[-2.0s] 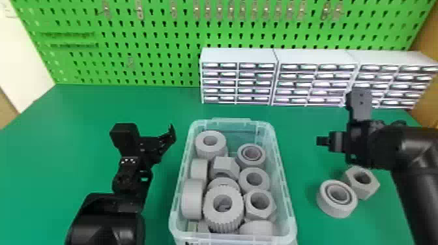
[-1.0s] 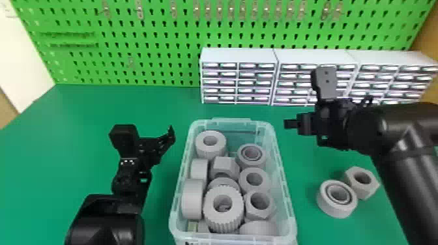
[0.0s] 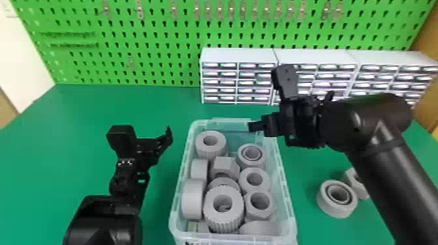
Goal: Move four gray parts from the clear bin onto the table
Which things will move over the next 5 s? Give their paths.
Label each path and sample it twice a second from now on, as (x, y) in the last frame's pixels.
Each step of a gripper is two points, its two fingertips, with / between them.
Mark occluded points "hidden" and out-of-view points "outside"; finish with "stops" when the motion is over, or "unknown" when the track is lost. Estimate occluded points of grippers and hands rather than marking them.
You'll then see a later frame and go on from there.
gray toothed gear: (223, 209) (223, 209) (223, 209) (223, 209) (223, 209) (223, 209) (223, 209) (223, 209) (224, 209) (225, 201) (227, 193)
robot's right gripper: (250, 124)/(269, 120) (235, 133)/(254, 128) (225, 155)/(243, 148) (225, 175)/(242, 165) (227, 191)/(244, 180) (226, 194)/(243, 183) (225, 194)/(242, 182) (223, 197)/(240, 186) (229, 199)/(236, 194) (229, 196)/(236, 192) (232, 186)/(239, 182)

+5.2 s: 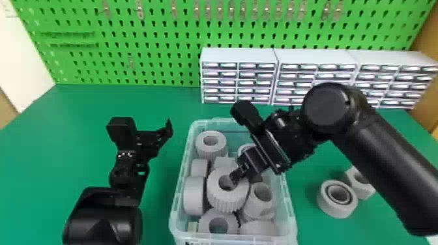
gray toothed gear: (227, 190) (233, 170) (241, 148) (256, 131) (270, 123) (285, 120) (300, 122) (316, 129) (324, 140) (321, 154) (317, 159)
robot's right gripper: (233, 178)/(240, 174) (238, 160)/(245, 157) (249, 139)/(257, 137) (264, 123)/(272, 122) (279, 115)/(287, 115) (294, 114)/(303, 114) (310, 116)/(319, 116) (327, 125)/(336, 127) (336, 136)/(345, 138) (331, 150)/(339, 152) (327, 156)/(335, 158)

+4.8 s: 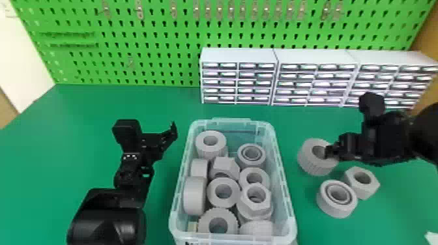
gray toothed gear: (318, 157) (317, 162) (321, 168) (323, 176) (324, 180) stops
gray bearing: (337, 198) (337, 198) (340, 202) (343, 207) (345, 210) stops
robot's right gripper: (328, 154)/(336, 156) (327, 159)/(335, 161) (331, 166)/(339, 169) (334, 174)/(342, 177) (331, 176)/(346, 181) (325, 171)/(345, 177) (319, 148)/(338, 152) (305, 120)/(324, 122) (287, 95)/(306, 94) (265, 88)/(284, 84) (234, 91)/(252, 84)

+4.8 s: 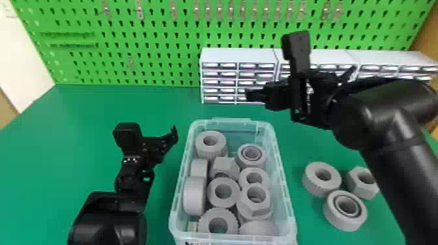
robot's left gripper: (141, 126)/(175, 126) (142, 127)/(175, 127) (141, 127)/(174, 127) (138, 130)/(171, 129) (137, 130)/(170, 130) (137, 129)/(170, 128) (135, 126)/(168, 126) (133, 126)/(167, 125) (131, 124)/(165, 124) (131, 123)/(165, 122) (132, 121)/(166, 121)
robot's right gripper: (247, 90)/(265, 84) (224, 95)/(242, 87) (216, 102)/(234, 95) (209, 120)/(227, 113) (212, 139)/(230, 132) (220, 150)/(239, 143) (218, 172)/(239, 163) (231, 183)/(251, 174) (235, 191)/(255, 182) (241, 199)/(260, 190) (243, 204)/(262, 195)

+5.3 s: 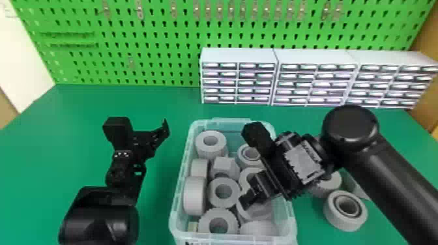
gray flange nut: (255, 203) (253, 203) (250, 201) (250, 200) (250, 200) (250, 200) (250, 200) (250, 200) (249, 200) (248, 192) (248, 178)
robot's left gripper: (132, 121)/(166, 120) (133, 120)/(167, 119) (132, 117)/(166, 117) (131, 115)/(165, 115) (132, 112)/(166, 112) stops
robot's right gripper: (244, 204)/(263, 196) (243, 206)/(261, 198) (238, 203)/(256, 194) (237, 200)/(256, 191) (235, 188)/(253, 180) (231, 187)/(250, 179) (226, 196)/(245, 188) (227, 201)/(246, 193) (236, 201)/(240, 200) (236, 196)/(240, 195) (234, 179)/(237, 177)

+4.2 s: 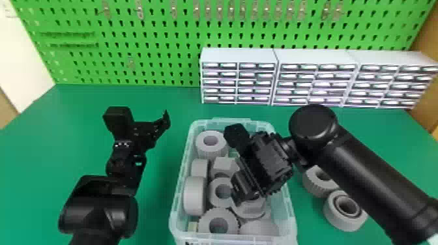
gray flange nut: (248, 200) (248, 186) (248, 172) (249, 159) (262, 149) (278, 142) (287, 145) (296, 150) (304, 155) (301, 166) (302, 176)
robot's left gripper: (133, 111)/(167, 111) (132, 111)/(167, 111) (132, 112)/(166, 112) (132, 114)/(166, 115) (133, 116)/(167, 116) (133, 117)/(167, 117) (135, 119)/(169, 119) stops
robot's right gripper: (237, 201)/(240, 199) (235, 189)/(239, 188) (234, 173)/(238, 171) (237, 156)/(240, 155) (251, 147)/(255, 146) (268, 137)/(272, 137) (283, 137)/(286, 137) (295, 141)/(299, 141) (294, 150)/(297, 150) (290, 161)/(294, 161) (290, 170)/(294, 170)

